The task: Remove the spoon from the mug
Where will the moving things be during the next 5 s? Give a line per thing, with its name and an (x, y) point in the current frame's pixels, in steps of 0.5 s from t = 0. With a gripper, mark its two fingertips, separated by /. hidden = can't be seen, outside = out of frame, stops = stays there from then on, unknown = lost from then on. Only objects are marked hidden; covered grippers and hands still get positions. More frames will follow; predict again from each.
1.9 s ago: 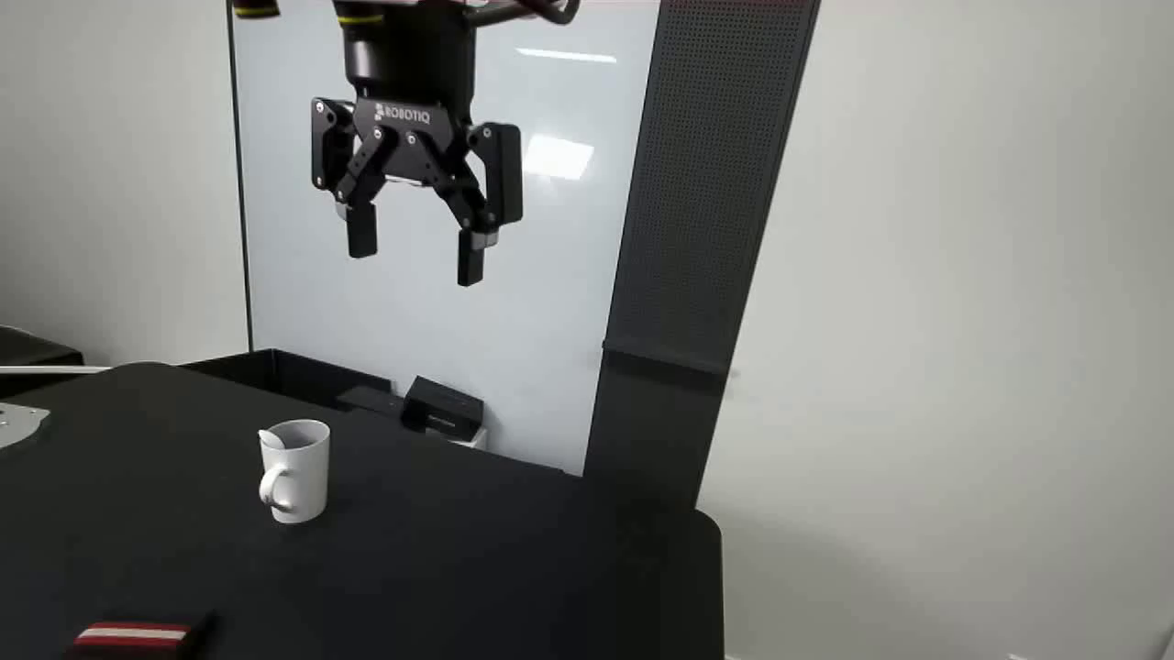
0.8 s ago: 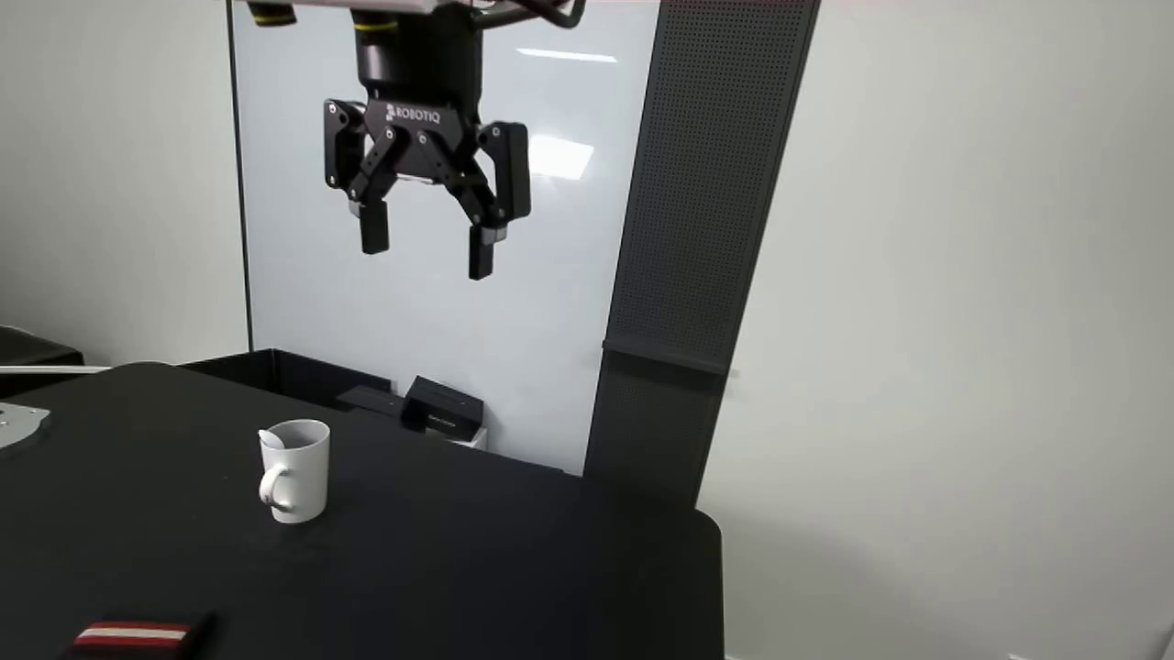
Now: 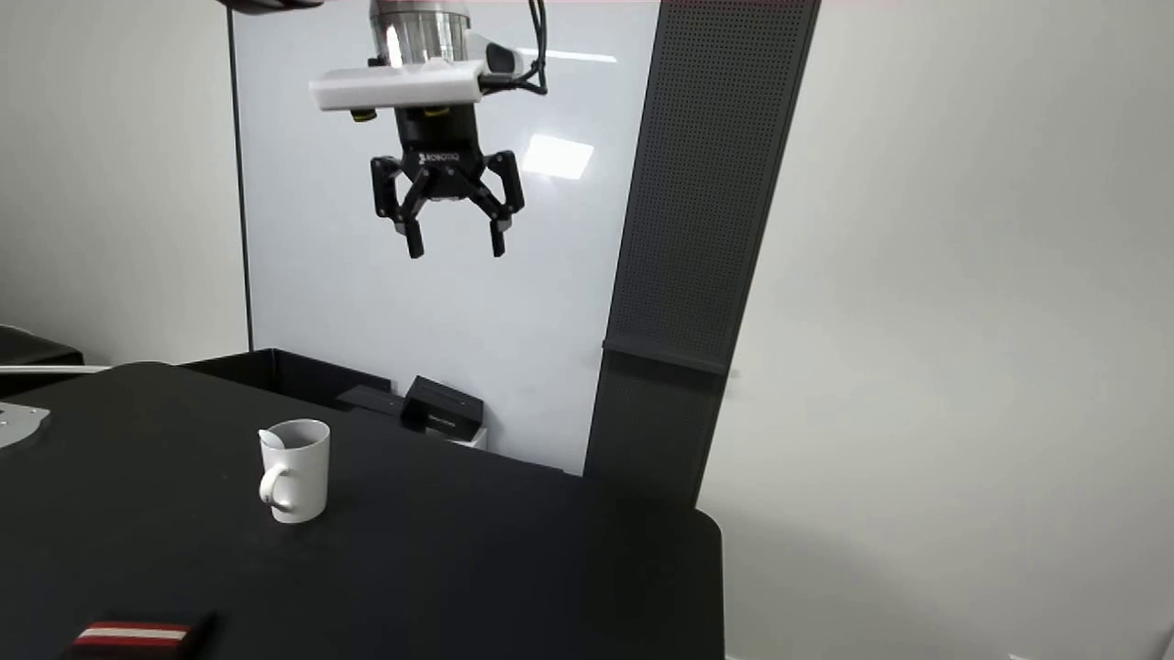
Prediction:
gripper: (497, 255)/(422, 257) (474, 248)/(412, 270) (421, 255)/(365, 283) (386, 276)/(325, 304) (335, 303)/(265, 329) (335, 305)/(264, 331) (337, 314)/(270, 340) (326, 338)/(262, 365) (307, 358)/(241, 386) (303, 380)/(237, 409) (301, 393)/(234, 421)

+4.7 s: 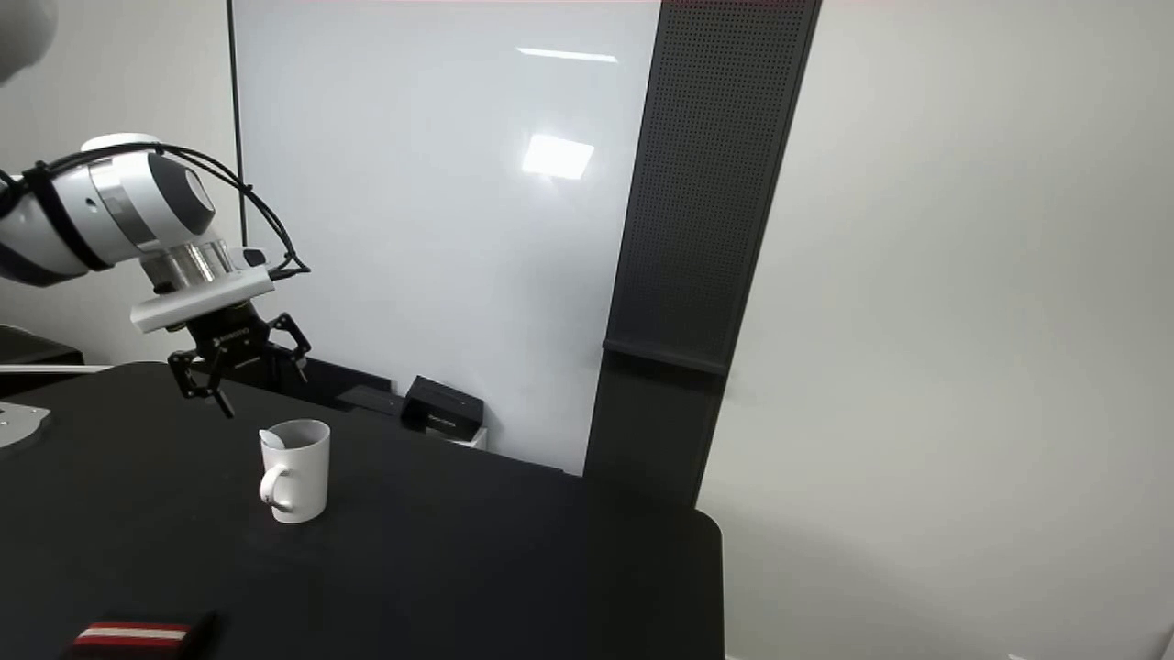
white plastic spoon: (288, 464) (288, 464) (288, 464) (288, 464) (288, 464) (288, 464) (287, 459) (293, 423) (318, 370) (346, 361) (361, 416)
gripper: (302, 385)/(236, 413) (302, 397)/(235, 425) (299, 405)/(231, 432) (298, 411)/(229, 437) (291, 423)/(243, 441) (275, 433)/(262, 438) (281, 426)/(277, 428) (298, 386)/(296, 387) (329, 330)/(326, 331) (358, 305)/(356, 306) (375, 367)/(373, 368)

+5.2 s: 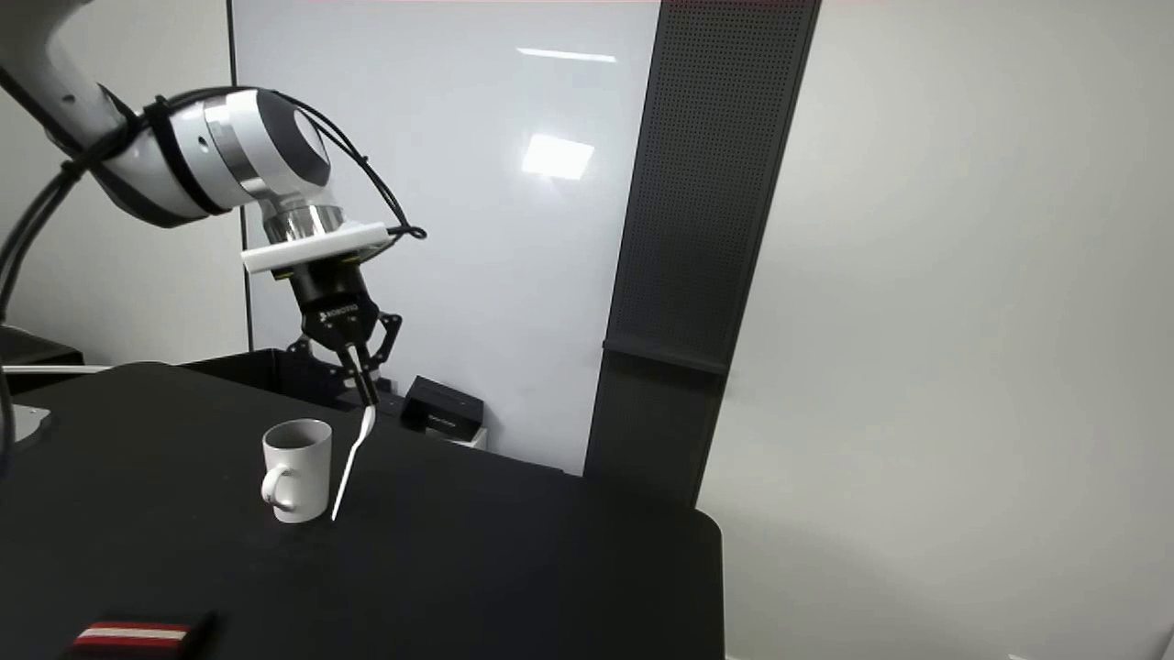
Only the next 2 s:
white plastic spoon: (354, 455) (328, 525) (314, 557) (301, 586) (292, 607)
gripper: (374, 404)/(371, 405) (362, 477)/(359, 478) (343, 518)/(340, 519) (345, 529)/(335, 531) (389, 444)/(346, 457)

